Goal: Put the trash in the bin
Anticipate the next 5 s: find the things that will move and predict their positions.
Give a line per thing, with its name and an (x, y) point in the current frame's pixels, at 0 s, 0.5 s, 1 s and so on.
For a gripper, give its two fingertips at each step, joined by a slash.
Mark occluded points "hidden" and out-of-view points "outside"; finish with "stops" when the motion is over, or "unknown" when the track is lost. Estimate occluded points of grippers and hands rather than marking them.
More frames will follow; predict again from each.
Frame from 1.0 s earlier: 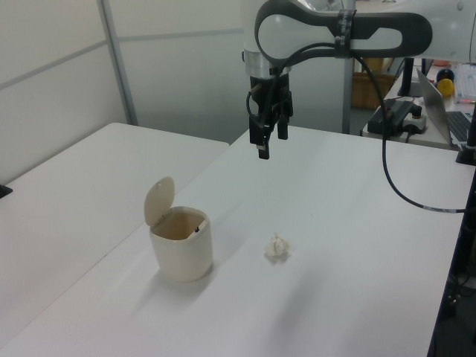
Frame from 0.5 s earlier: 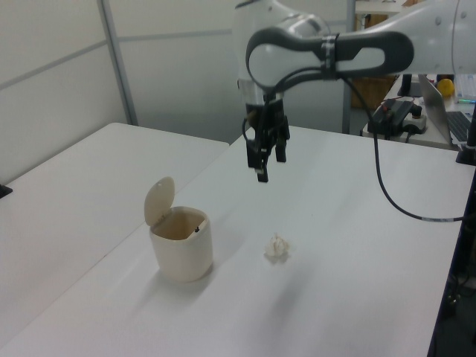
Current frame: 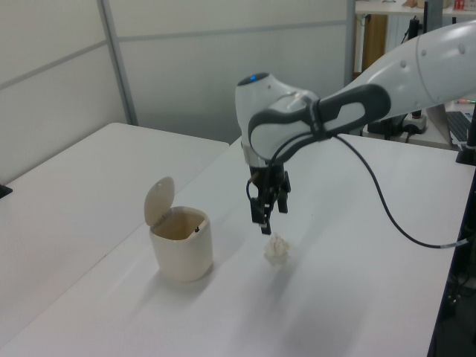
crumpled white paper ball: (277, 247) (276, 247) (268, 240) (235, 204) (189, 190) hidden hidden hidden hidden hidden hidden
gripper: (283, 213)/(267, 233) (276, 239)/(263, 258) (272, 245)/(266, 253) (234, 195)/(229, 201) (180, 187)/(174, 194) (182, 182)/(167, 198) (213, 166)/(195, 186) (260, 153)/(242, 173) (276, 139)/(257, 159) (279, 142)/(260, 162) (281, 139)/(262, 158)

